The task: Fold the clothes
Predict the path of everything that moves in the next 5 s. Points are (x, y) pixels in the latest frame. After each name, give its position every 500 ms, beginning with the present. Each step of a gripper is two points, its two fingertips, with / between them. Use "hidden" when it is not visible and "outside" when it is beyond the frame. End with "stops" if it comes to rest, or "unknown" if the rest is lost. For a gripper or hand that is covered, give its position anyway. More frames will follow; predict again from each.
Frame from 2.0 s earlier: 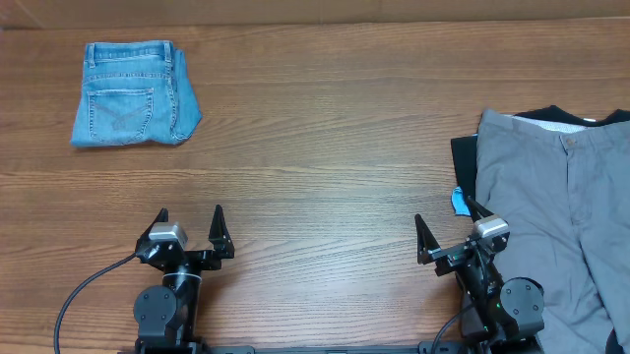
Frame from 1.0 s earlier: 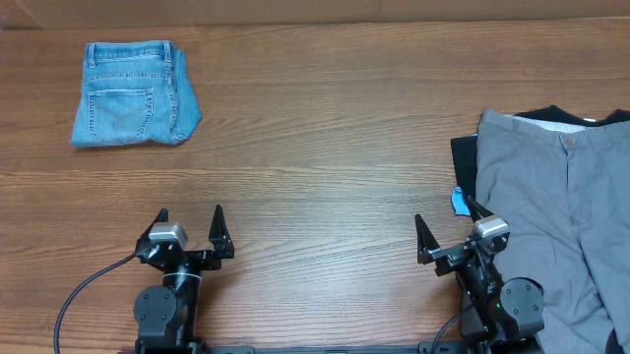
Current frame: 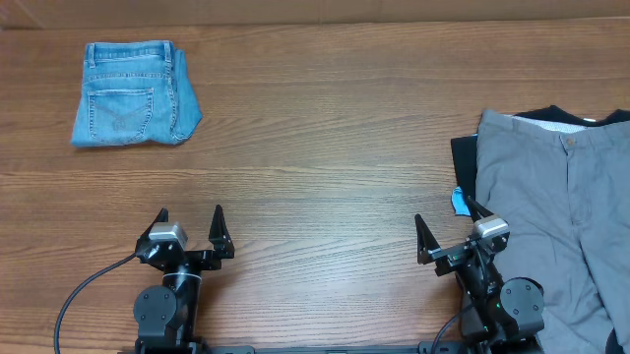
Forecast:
robot's left gripper: (167, 210)/(217, 206) (167, 210)/(217, 206) (167, 210)/(217, 206) (167, 210)/(217, 206) (162, 210)/(214, 206) (162, 210)/(214, 206) (162, 210)/(214, 206) (170, 198)/(224, 203) (147, 162)/(210, 164) (165, 116)/(223, 114) (181, 129)/(236, 128)
robot's right gripper: (417, 217)/(465, 200) (417, 217)/(465, 200) (417, 217)/(465, 200) (417, 217)/(465, 200) (417, 217)/(465, 200) (417, 217)/(465, 200) (417, 217)/(465, 200) (422, 213)/(469, 195) (434, 179)/(484, 172) (425, 126)/(476, 134) (468, 137)/(501, 154)

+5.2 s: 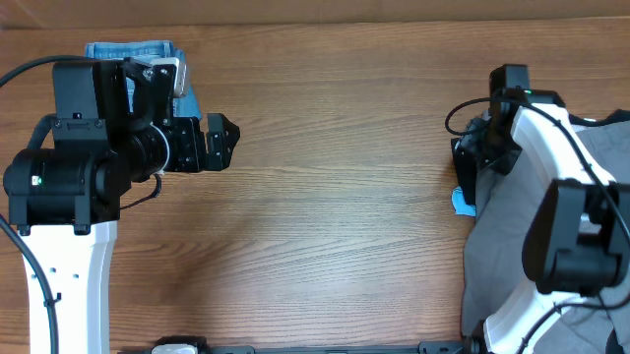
grey shorts: (559, 234) (559, 234) (558, 232) (532, 211) (469, 168) (454, 159) (451, 159) (447, 160) (389, 161) (303, 162) (298, 162)
robot's left gripper: (182, 132)/(237, 131) (182, 133)/(237, 133) (183, 141)/(237, 142) (182, 133)/(237, 134) (123, 101)/(185, 92) (199, 83)/(254, 94) (281, 112)/(319, 124) (293, 127)/(315, 135) (238, 146)/(238, 146) (125, 107)/(152, 96) (135, 113)/(161, 105)
robot's right gripper: (465, 155)/(490, 167) (479, 159)/(497, 167) (489, 165)/(489, 165) (546, 63)/(547, 64) (291, 134)/(328, 112) (413, 62)/(469, 69) (494, 99)/(549, 115) (490, 127)/(543, 142) (490, 139)/(542, 155) (445, 118)/(496, 134) (460, 125)/(484, 134)

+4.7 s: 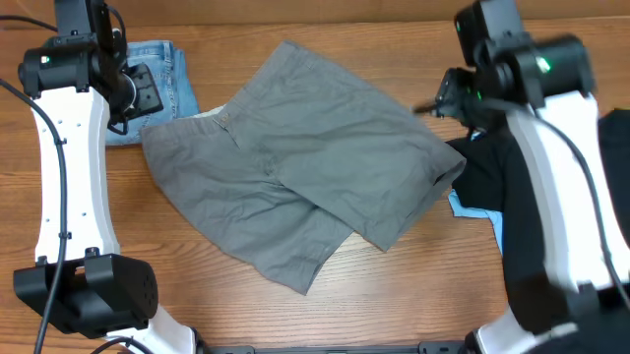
grey shorts: (298, 162) (298, 162) (298, 162) (298, 162) (298, 162) (300, 161) (351, 154) stops
light blue garment: (482, 212) (482, 212) (482, 212) (510, 211) (519, 210) (518, 209) (518, 209) (518, 209) hidden hidden hidden
robot's left gripper: (129, 112)/(155, 103) (136, 113)/(162, 106) (136, 113)/(163, 106) (135, 113)/(164, 106) (134, 116)/(165, 108) (136, 116)/(167, 107) (139, 115)/(172, 106) (142, 122)/(171, 114) (128, 129)/(165, 121) (130, 130)/(167, 121) (138, 142)/(173, 133)
robot's right gripper: (447, 110)/(486, 124) (478, 135)/(492, 143) (468, 170)/(468, 170) (568, 180)/(576, 190) (463, 131)/(487, 148) (454, 156)/(455, 156) (491, 99)/(526, 114) (439, 123)/(469, 134) (412, 147)/(445, 156) (395, 208)/(419, 218) (425, 231)/(425, 231)

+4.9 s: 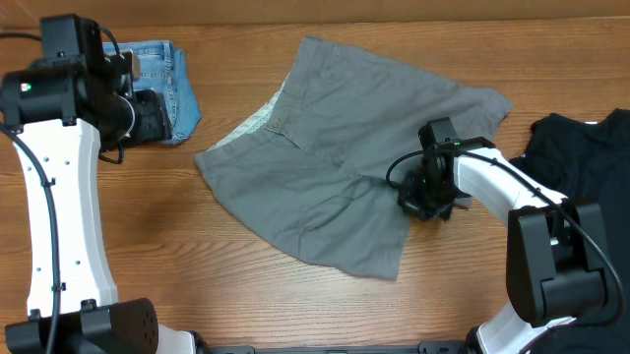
grey shorts: (351, 154) (360, 165) (368, 175) (365, 179) (322, 194) (312, 198) (312, 198) (312, 198) (323, 198) (335, 199) (336, 200)
robot's left gripper: (135, 135)/(170, 127) (157, 159)/(190, 151) (205, 180)/(238, 179) (216, 201)/(216, 201) (154, 237)/(165, 230) (148, 218)/(159, 211) (164, 195)/(176, 190) (144, 162)/(164, 154) (143, 163)/(166, 154) (145, 163)/(171, 154) (181, 174)/(200, 171)
robot's right gripper: (408, 214)/(409, 214) (451, 232)/(481, 243) (424, 200)/(456, 212) (415, 194)/(450, 207) (409, 181)/(445, 195) (426, 199)/(433, 202) (461, 170)/(471, 176) (448, 212)/(466, 224) (429, 237)/(429, 238) (464, 181)/(486, 195) (449, 171)/(455, 174)

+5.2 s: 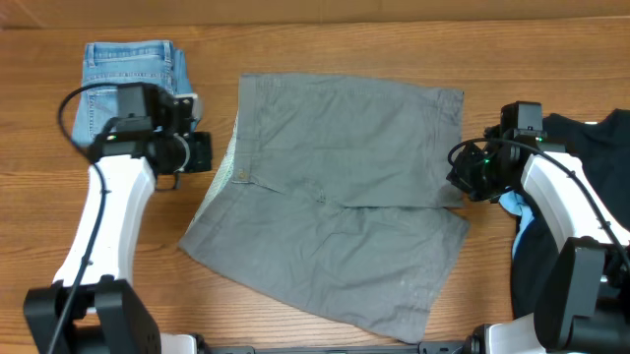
grey shorts: (336, 200) (336, 200) (328, 195) (314, 188) (314, 183) (322, 179) (323, 179) stops
robot's left gripper: (208, 155)/(208, 155) (260, 150)/(260, 150) (231, 132)/(232, 132) (233, 104)/(238, 103) (192, 89)/(205, 89) (158, 141)/(163, 141) (160, 200)/(168, 197) (173, 231)/(190, 225) (172, 230)/(192, 224) (171, 231)/(193, 223) (175, 237)/(201, 227)
robot's right gripper: (449, 177)/(452, 180) (446, 185)/(451, 188) (439, 215)/(451, 222) (426, 210)/(439, 219) (458, 172)/(471, 182) (456, 188)/(477, 201) (426, 284)/(437, 292) (408, 297)/(427, 315) (411, 297)/(425, 314) (426, 307)/(426, 308) (432, 286)/(455, 308)

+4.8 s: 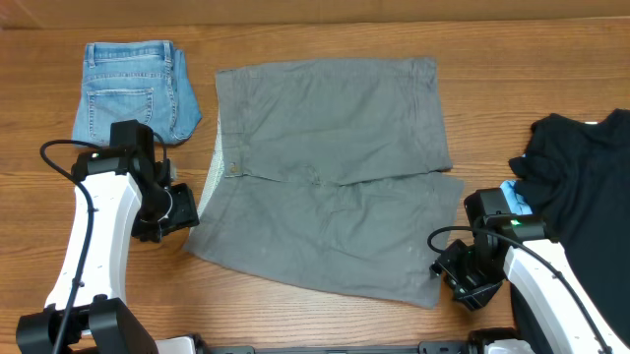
grey shorts: (328, 178) (328, 178) (328, 178) (328, 178) (332, 174) (332, 174) (330, 170) (330, 168) (331, 168) (330, 161) (320, 167)
robot's left gripper: (169, 232)/(195, 222) (184, 252)/(211, 240) (186, 253)/(213, 241) (186, 251)/(213, 239) (187, 259)/(221, 243) (209, 266)/(223, 258) (197, 233)/(197, 233) (187, 236)/(205, 227) (207, 261)/(221, 252) (206, 248)/(206, 248) (169, 233)/(169, 233)
robot's right gripper: (432, 280)/(452, 299) (421, 295)/(442, 316) (418, 303)/(432, 320) (429, 312)/(429, 312) (439, 283)/(439, 283) (439, 282)/(439, 282) (439, 265)/(439, 265) (440, 260)/(440, 261) (440, 259)/(440, 260) (450, 251)/(450, 252) (483, 213)/(483, 213)

